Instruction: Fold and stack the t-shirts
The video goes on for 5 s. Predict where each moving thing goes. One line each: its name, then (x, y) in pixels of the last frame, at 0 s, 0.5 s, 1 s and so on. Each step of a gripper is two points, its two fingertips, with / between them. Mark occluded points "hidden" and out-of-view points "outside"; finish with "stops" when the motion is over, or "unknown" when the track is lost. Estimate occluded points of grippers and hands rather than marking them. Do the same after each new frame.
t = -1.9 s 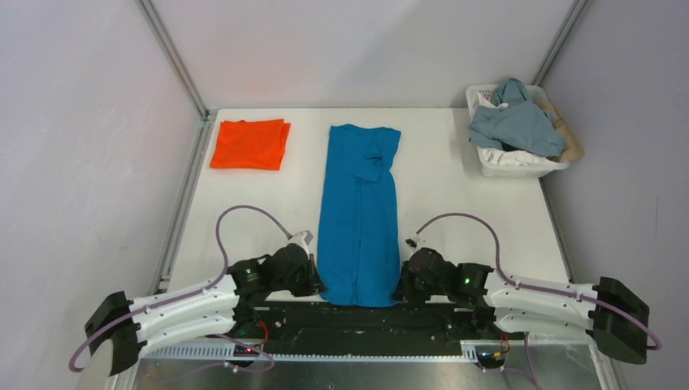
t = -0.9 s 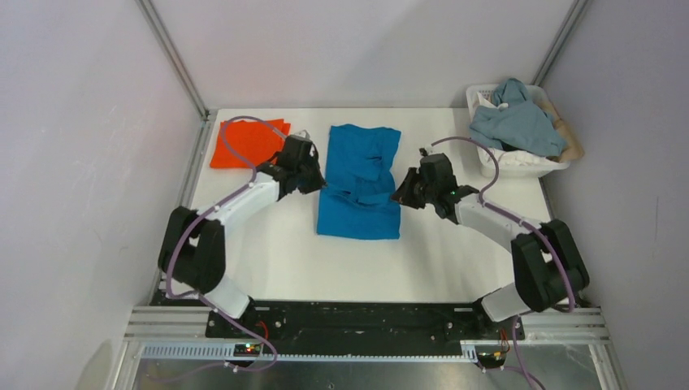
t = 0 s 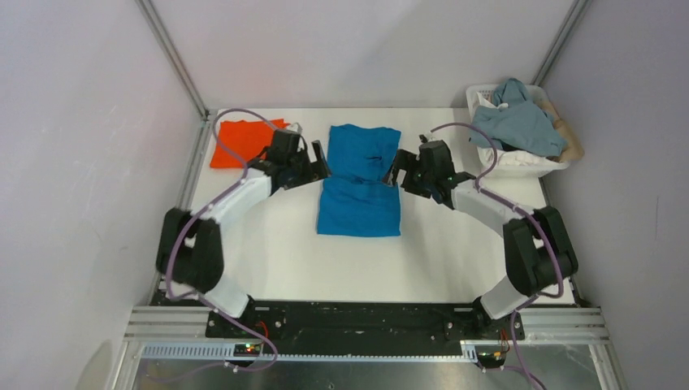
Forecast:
blue t-shirt: (360, 181) (360, 181) (360, 173) (360, 171) (359, 173) (356, 189) (360, 217) (365, 216) (369, 208) (368, 205) (369, 202)
robot's left gripper: (305, 181)/(330, 173) (287, 220)/(313, 210) (290, 228)/(315, 218) (312, 219)/(327, 212) (323, 212)/(326, 210) (322, 222)/(322, 222) (323, 258)/(323, 258) (327, 229)/(327, 229) (330, 190)/(330, 190) (335, 179)/(335, 179) (320, 170)/(343, 158)
robot's right gripper: (383, 181)/(407, 188) (347, 203)/(370, 204) (347, 176)/(371, 177) (392, 212)/(412, 219) (392, 215)/(401, 219) (396, 225)/(396, 225) (392, 258)/(392, 258) (409, 234)/(409, 234) (412, 205)/(412, 205) (409, 189)/(409, 189) (402, 162)/(418, 180)

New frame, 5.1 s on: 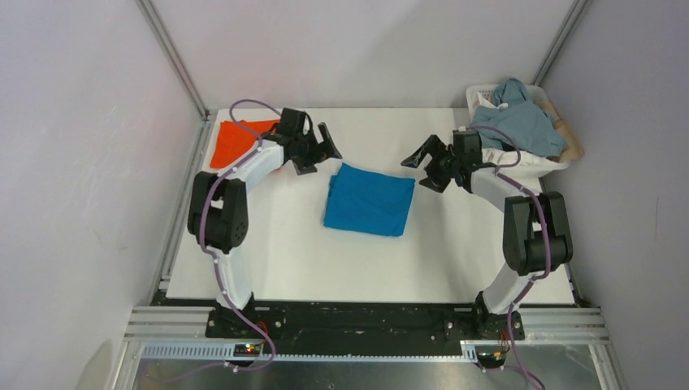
blue t-shirt: (369, 201) (369, 201) (370, 201) (371, 201) (371, 201) (372, 209) (372, 209) (373, 209) (356, 199) (307, 165) (278, 134)
robot's left gripper: (318, 169)/(341, 157) (318, 211)/(342, 204) (328, 226)/(333, 225) (333, 222)/(333, 222) (330, 223)/(330, 223) (325, 233)/(335, 230) (319, 199)/(344, 193) (336, 201)/(351, 198) (339, 195)/(339, 195) (281, 135)/(281, 135) (255, 113)/(255, 113)
robot's right gripper: (403, 163)/(419, 181) (396, 210)/(417, 222) (397, 233)/(404, 236) (394, 232)/(398, 234) (403, 233)/(403, 233) (406, 242)/(410, 243) (418, 216)/(445, 223) (436, 217)/(464, 228) stops

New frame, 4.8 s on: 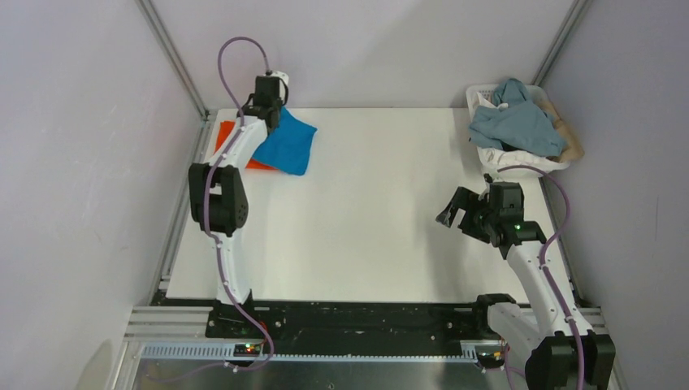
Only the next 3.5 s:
blue t-shirt: (281, 141) (273, 123) (270, 120) (263, 129) (253, 136) (248, 139) stops
robot's left gripper: (262, 118)/(262, 118) (259, 106)/(259, 106) (254, 93)/(254, 93) (244, 109)/(244, 109) (203, 122)/(231, 118) (228, 125)/(256, 114) (280, 219)/(305, 215) unknown

